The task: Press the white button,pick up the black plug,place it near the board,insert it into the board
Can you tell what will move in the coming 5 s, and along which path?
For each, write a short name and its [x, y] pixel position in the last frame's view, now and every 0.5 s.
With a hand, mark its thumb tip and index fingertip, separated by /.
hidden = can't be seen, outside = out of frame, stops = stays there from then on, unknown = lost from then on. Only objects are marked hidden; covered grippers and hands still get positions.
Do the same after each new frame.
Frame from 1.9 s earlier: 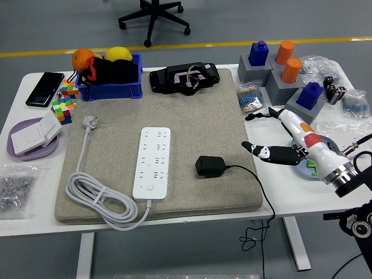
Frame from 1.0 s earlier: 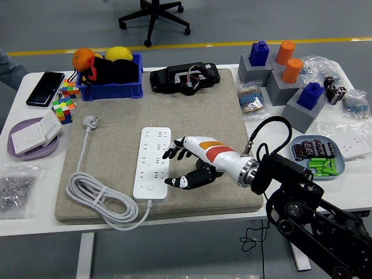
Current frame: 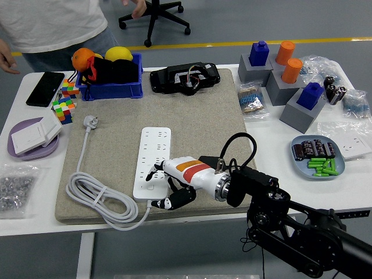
white and black robot hand: [152, 203]/[146, 180] [156, 202]/[152, 180] [154, 208]/[150, 186] [153, 209]/[149, 188] [151, 208]/[147, 188] [151, 194]/[146, 173] [172, 164]/[171, 145] [206, 170]/[199, 149] [212, 175]/[210, 156] [206, 175]/[208, 157] [205, 176]/[208, 158]
human hand on the left: [16, 65]/[19, 73] [54, 17]/[50, 28] [81, 22]/[76, 31] [81, 28]/[76, 37] [81, 30]/[77, 39] [81, 27]/[76, 35] [80, 26]/[75, 34] [73, 34]/[67, 43] [82, 24]/[78, 32] [79, 27]/[73, 35] [78, 30]/[71, 38]
human hand on the right: [124, 4]/[133, 17] [137, 118]/[173, 131] [138, 138]/[173, 144] [138, 138]/[173, 144] [138, 138]/[173, 144] [138, 138]/[173, 144] [138, 138]/[173, 141] [138, 134]/[173, 137] stops

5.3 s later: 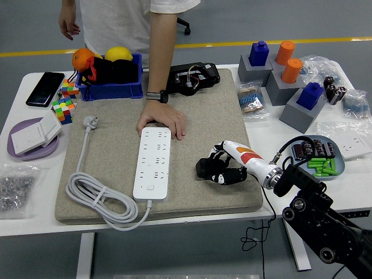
black plug adapter: [210, 169] [209, 166] [206, 162] [206, 161] [200, 153] [176, 158] [164, 164] [171, 166] stops
white and black robot hand: [208, 177]/[209, 159] [207, 174]/[208, 157] [205, 171]/[208, 154] [204, 169]/[205, 151] [197, 163]/[198, 143] [174, 168]/[172, 148] [163, 174]/[158, 154] [170, 174]/[163, 156] [168, 176]/[162, 157] [166, 175]/[160, 156] [167, 174]/[160, 154]
human hand on the left: [79, 31]/[72, 40] [79, 32]/[73, 40] [79, 31]/[73, 40] [80, 33]/[73, 41] [81, 34]/[75, 42] [80, 38]/[73, 46] [55, 58]/[47, 61] [22, 83]/[10, 80] stops

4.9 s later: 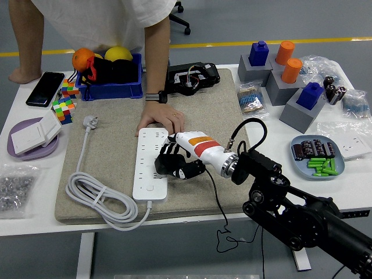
black plug adapter: [170, 164] [167, 167] [165, 169] [162, 175] [162, 174] [162, 174] [162, 174] [162, 175] [160, 175] [155, 174] [153, 174]
white power strip: [151, 165] [151, 165] [151, 166] [146, 169] [145, 170] stops
white and black robot hand: [169, 173]/[161, 153] [166, 175]/[157, 156] [166, 177]/[156, 157] [162, 183]/[152, 163] [153, 181]/[150, 155] [139, 191]/[136, 164] [139, 199]/[135, 172] [149, 199]/[146, 167] [151, 204]/[149, 169] [144, 210]/[140, 176] [137, 209]/[130, 176]
human hand on the right: [137, 135]/[171, 135] [136, 136]/[171, 137] [136, 136]/[170, 138] [132, 138]/[167, 141] [127, 141]/[163, 139] [128, 142]/[162, 141] stops

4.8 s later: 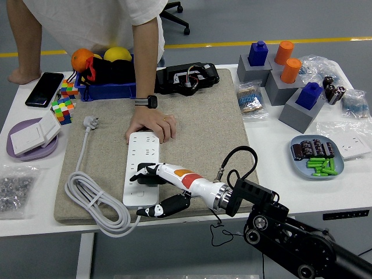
white and black robot hand: [137, 213]/[130, 180] [137, 204]/[130, 170] [150, 182]/[143, 147] [188, 155]/[187, 120] [230, 158]/[234, 129] [252, 160]/[259, 134] [267, 153]/[275, 127] [276, 142]/[285, 118] [283, 131]/[292, 109] [282, 116]/[291, 93] [276, 108]/[282, 83]
human hand on the left: [24, 83]/[9, 79] [22, 83]/[11, 81] [37, 56]/[32, 59] [60, 17]/[62, 26] outside outside outside outside outside outside outside

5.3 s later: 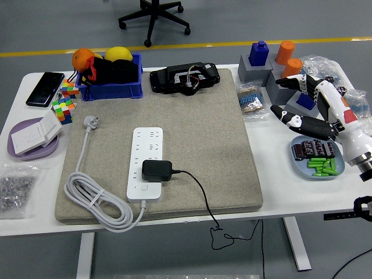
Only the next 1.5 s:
white and black robot hand: [271, 108]/[276, 82] [271, 108]/[276, 81] [273, 111]/[274, 90] [277, 110]/[278, 92]

